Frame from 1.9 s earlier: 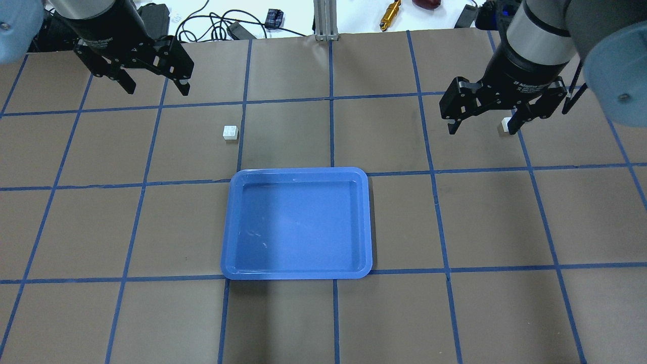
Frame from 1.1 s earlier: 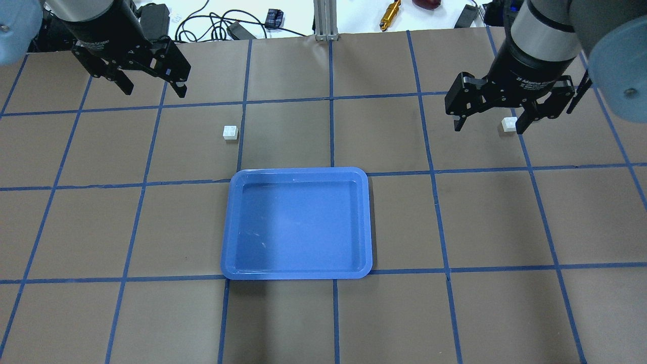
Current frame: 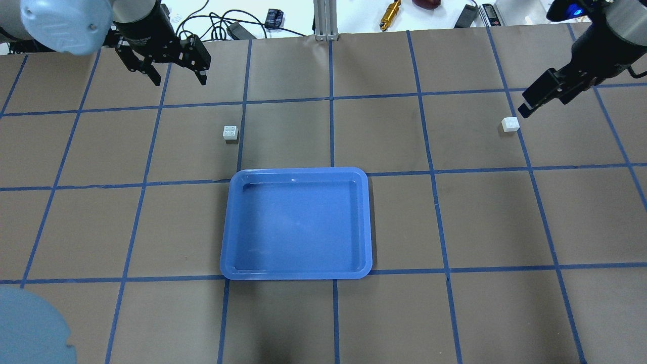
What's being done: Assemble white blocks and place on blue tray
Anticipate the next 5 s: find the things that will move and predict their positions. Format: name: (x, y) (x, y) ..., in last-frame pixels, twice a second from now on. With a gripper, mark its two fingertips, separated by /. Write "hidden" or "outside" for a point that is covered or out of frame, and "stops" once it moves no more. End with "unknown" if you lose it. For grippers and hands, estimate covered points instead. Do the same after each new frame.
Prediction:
small white block: (231, 132) (231, 132) (231, 132) (231, 132) (230, 132) (228, 132) (226, 132) (228, 117) (253, 142) (266, 178) (282, 210)
robot's left gripper: (162, 83)/(203, 82) (186, 100)/(221, 100) (200, 123)/(233, 124) (208, 133)/(239, 134) (215, 135)/(236, 135) (216, 133)/(236, 133) (220, 132)/(232, 132) (226, 117)/(239, 117) (248, 145)/(262, 145) (265, 187)/(280, 186) (276, 214)/(290, 212)
robot's right gripper: (522, 113)/(559, 101) (543, 111)/(564, 85) (544, 121)/(555, 95) (545, 126)/(550, 98) (547, 121)/(545, 92) (541, 125)/(537, 97) (537, 130)/(531, 102) (532, 133)/(524, 105) (523, 136)/(514, 109) (521, 136)/(513, 111) (519, 138)/(511, 115)

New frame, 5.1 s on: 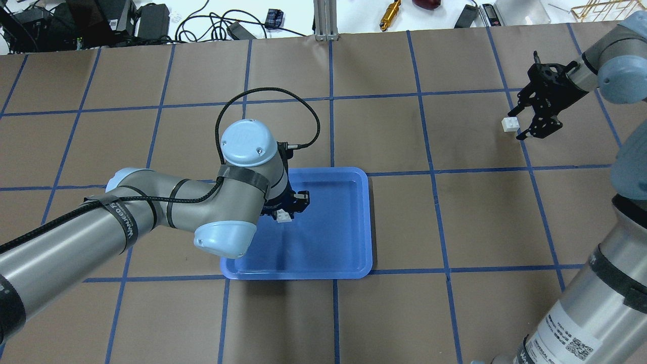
small white block: (284, 214) (289, 220) (292, 226) stops
small white block: (510, 124) (509, 127) (505, 125) (502, 114) (469, 106) (444, 110) (408, 138) (371, 165) (342, 190) (330, 200) (325, 206)
robot's left gripper: (277, 216)/(291, 215) (282, 222)/(296, 221) (285, 228)/(299, 226) (287, 232)/(303, 231) (279, 230)/(310, 227) (266, 215)/(301, 208) (257, 210)/(290, 200) (264, 225)/(282, 221) (272, 232)/(272, 232) (275, 236)/(275, 236) (280, 239)/(280, 239)
robot's right gripper: (519, 138)/(511, 115) (515, 134)/(511, 123) (513, 132)/(509, 121) (509, 121)/(504, 110) (474, 111)/(471, 100) (445, 123)/(443, 111) (405, 145)/(406, 133) (374, 175)/(375, 161) (348, 199)/(348, 184) (336, 209)/(336, 195) (327, 215)/(326, 201)

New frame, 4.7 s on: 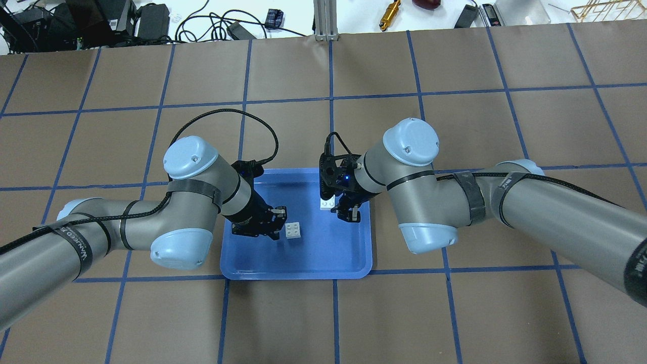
small white block: (328, 202) (323, 207) (319, 212) (315, 217) (312, 222) (309, 226) stops
robot's right gripper: (334, 210)/(334, 196) (326, 217)/(325, 203) (325, 223)/(324, 209) (321, 226)/(320, 212) (317, 231)/(316, 217) (316, 233)/(315, 219) (313, 236)/(312, 222) (312, 238)/(312, 222) (313, 241)/(313, 205) (320, 215)/(325, 179) (346, 170)/(364, 140)

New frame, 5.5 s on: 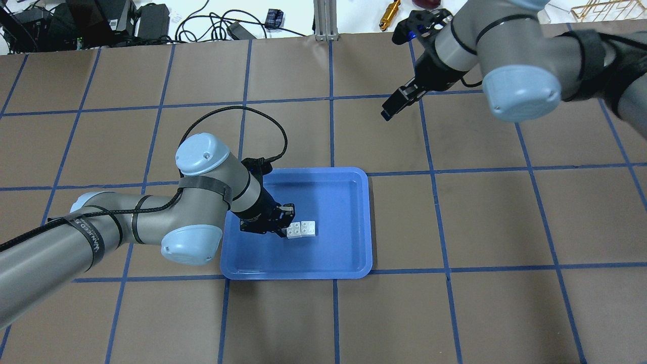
robot's left gripper: (284, 234)/(284, 234) (284, 232)/(285, 232) (285, 231)/(285, 231) (285, 230)/(285, 230) (285, 230)/(285, 230) (281, 216)/(281, 216) (261, 187)/(261, 187) (223, 158)/(223, 158) (188, 139)/(189, 139) (158, 129)/(184, 127) (127, 107)/(181, 106)
robot's right gripper: (384, 118)/(411, 100) (429, 108)/(463, 96) (433, 102)/(477, 105) (448, 115)/(497, 119) (464, 123)/(516, 126) (467, 121)/(522, 126) (467, 120)/(522, 126) (458, 122)/(512, 127) stops

